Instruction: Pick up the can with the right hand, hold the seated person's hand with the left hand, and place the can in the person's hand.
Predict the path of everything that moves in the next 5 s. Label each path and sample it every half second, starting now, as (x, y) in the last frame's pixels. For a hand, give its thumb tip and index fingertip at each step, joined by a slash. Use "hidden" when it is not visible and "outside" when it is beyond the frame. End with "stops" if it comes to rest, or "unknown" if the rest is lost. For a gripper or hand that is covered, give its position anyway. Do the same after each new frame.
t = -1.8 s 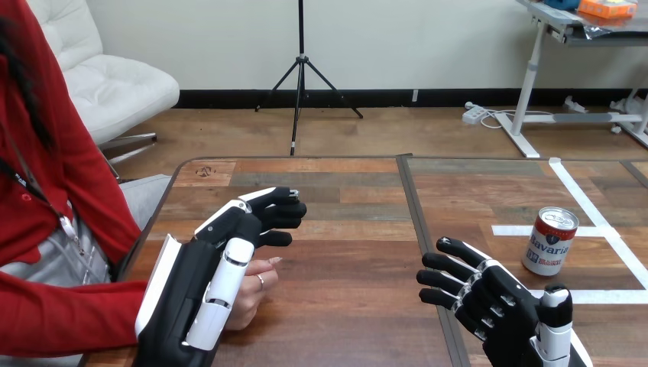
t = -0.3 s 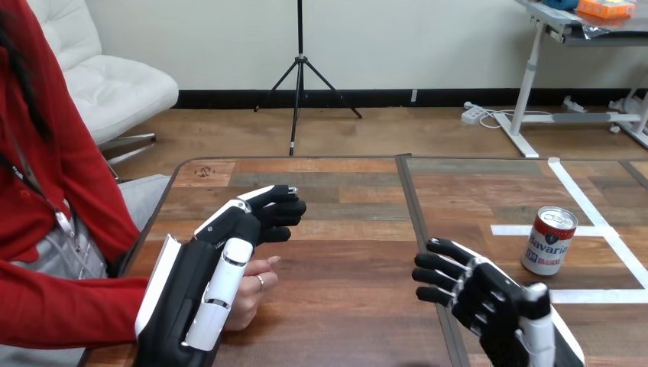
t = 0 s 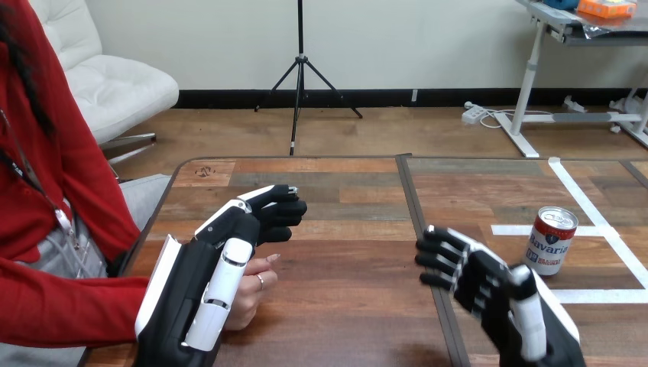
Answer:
right robot hand: (518, 270)/(426, 231) (503, 231)/(448, 194) (518, 180)/(485, 154) (542, 146)/(529, 124) (550, 126)/(563, 102) (545, 122)/(589, 91) (539, 141)/(598, 104) (534, 170)/(595, 131) (523, 189)/(582, 152) (508, 204)/(562, 172) (495, 220)/(546, 193)

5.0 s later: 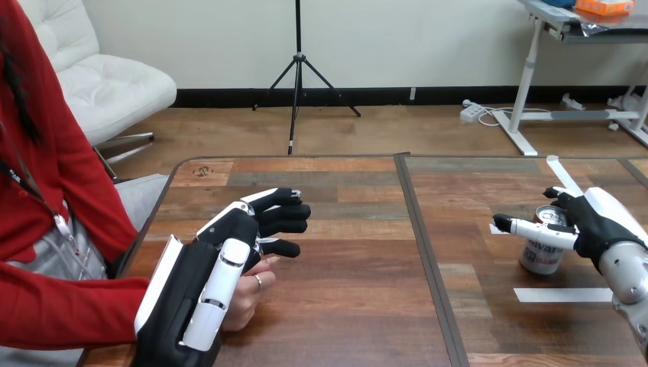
red and white Bavaria can: (548, 240) (548, 240) (548, 240) (546, 241) (543, 242) (539, 244) (535, 248) (535, 249) (533, 249) (526, 248) (518, 243)
left robot hand: (249, 220)/(299, 193) (250, 215)/(302, 190) (251, 212)/(304, 189) (251, 210)/(306, 190) (250, 209)/(306, 193) (249, 208)/(306, 195) (248, 207)/(307, 198) (249, 206)/(308, 201) (250, 205)/(309, 203) (251, 205)/(309, 206) (251, 202)/(295, 201)
right robot hand: (495, 220)/(546, 193) (495, 221)/(545, 193) (494, 229)/(541, 197) (496, 239)/(535, 203) (501, 252)/(528, 210) (506, 258)/(525, 216) (507, 255)/(527, 217) (505, 253)/(529, 216) (503, 253)/(527, 216) (497, 253)/(520, 214) (490, 249)/(509, 210)

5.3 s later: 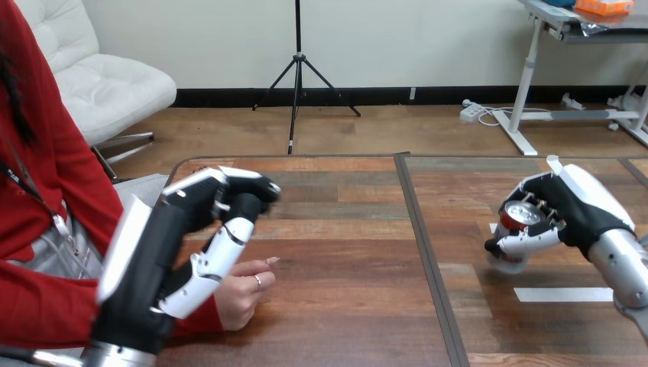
red and white Bavaria can: (514, 237) (518, 219) (514, 206) (512, 205) (510, 204) (508, 204) stops
left robot hand: (250, 199)/(277, 190) (254, 211)/(244, 153) (276, 256)/(242, 151) (270, 283)/(246, 177) (264, 309)/(249, 202) (256, 332)/(251, 225) (242, 339)/(243, 238) (229, 328)/(233, 235) (221, 323)/(224, 229) (217, 321)/(219, 228) (215, 321)/(216, 227)
right robot hand: (487, 245)/(503, 208) (492, 229)/(503, 194) (486, 216)/(498, 180) (483, 216)/(495, 180) (481, 216)/(492, 179) (479, 216)/(490, 178) stops
person's hand: (278, 259)/(272, 270) (282, 263)/(275, 274) (293, 270)/(282, 281) (296, 273)/(285, 283) (300, 276)/(288, 285) (303, 279)/(291, 287) (303, 277)/(291, 286) (302, 275)/(291, 285) (302, 276)/(291, 285) (304, 279)/(292, 288) (307, 283)/(295, 291)

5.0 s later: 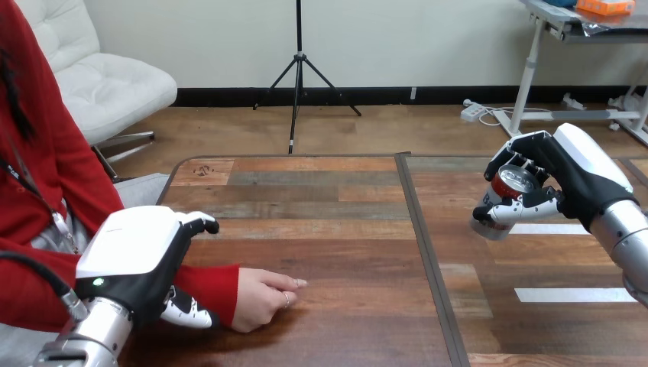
left robot hand: (215, 321)/(216, 227) (215, 349)/(224, 250) (214, 362)/(236, 262) (206, 358)/(236, 261) (195, 344)/(224, 255) (188, 340)/(218, 254) (185, 340)/(212, 260) (184, 341)/(207, 262) (185, 340)/(207, 262) (200, 332)/(214, 259) (209, 326)/(219, 256)
person's hand: (307, 283)/(295, 291) (309, 286)/(297, 294) (310, 287)/(298, 295) (311, 287)/(299, 296) (314, 288)/(303, 297) (315, 289)/(305, 299) stops

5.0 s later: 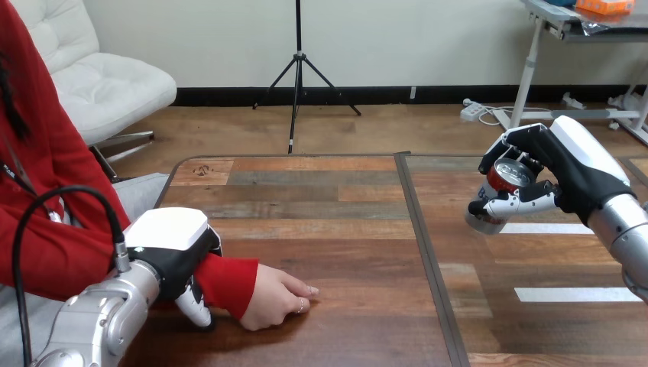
red and white Bavaria can: (499, 197) (501, 197) (499, 198) (498, 199) (486, 201) (466, 200) (442, 199) (412, 191) (380, 182) (349, 172) (330, 170)
left robot hand: (209, 326)/(219, 256) (220, 318)/(223, 253) (220, 318)/(218, 253) (220, 318)/(214, 253) (224, 308)/(213, 245) (230, 290)/(213, 229) (234, 278)/(213, 218) (238, 273)/(215, 213) (242, 270)/(218, 210) (246, 267)/(221, 206) (247, 262)/(219, 202)
right robot hand: (470, 208)/(481, 169) (472, 208)/(483, 169) (470, 208)/(482, 170) (468, 208)/(480, 170) (458, 209)/(470, 173) (438, 209)/(451, 173) (415, 207)/(428, 172) (385, 200)/(398, 164) (353, 192)/(366, 154) (321, 183)/(333, 145) (302, 182)/(313, 144)
person's hand: (318, 291)/(308, 300) (321, 287)/(312, 296) (320, 279)/(312, 289) (318, 270)/(313, 281) (324, 253)/(325, 267) (325, 225)/(339, 250) (325, 208)/(353, 243) (322, 198)/(358, 239) (317, 188)/(362, 236) (313, 178)/(366, 232) (303, 171)/(352, 211)

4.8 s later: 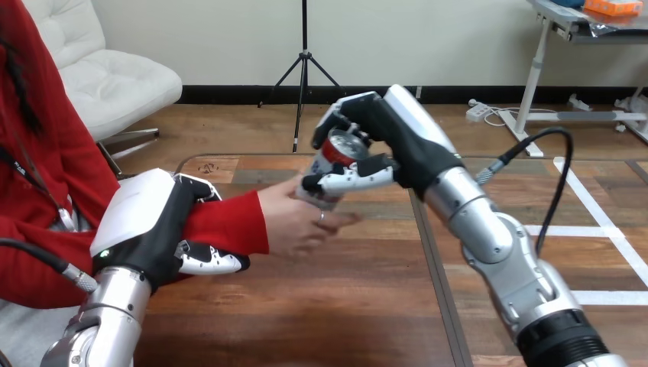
red and white Bavaria can: (332, 170) (327, 169) (326, 173) (326, 175) (325, 177) (325, 178) (328, 177) (330, 176) (336, 181) (344, 190) (352, 199)
left robot hand: (247, 263)/(220, 203) (246, 262)/(218, 201) (247, 253)/(218, 197) (247, 253)/(217, 196) (247, 253)/(217, 195) (247, 253)/(217, 195) (254, 248)/(229, 182) (261, 242)/(241, 169) (280, 240)/(259, 164) (306, 242)/(281, 163) (332, 244)/(303, 162)
right robot hand: (305, 182)/(316, 144) (299, 182)/(310, 145) (297, 188)/(307, 149) (296, 189)/(305, 151) (296, 190)/(304, 152) (296, 191)/(303, 154) (295, 179)/(301, 149) (294, 167)/(299, 143) (307, 164)/(307, 136) (330, 167)/(322, 128) (353, 170)/(337, 121)
person's hand: (306, 173)/(358, 216) (300, 166)/(342, 204) (305, 170)/(339, 207) (304, 173)/(338, 208) (303, 176)/(338, 210) (303, 178)/(337, 212) (307, 179)/(346, 211) (310, 180)/(354, 209) (317, 187)/(361, 215) (325, 197)/(367, 226) (333, 208)/(374, 236)

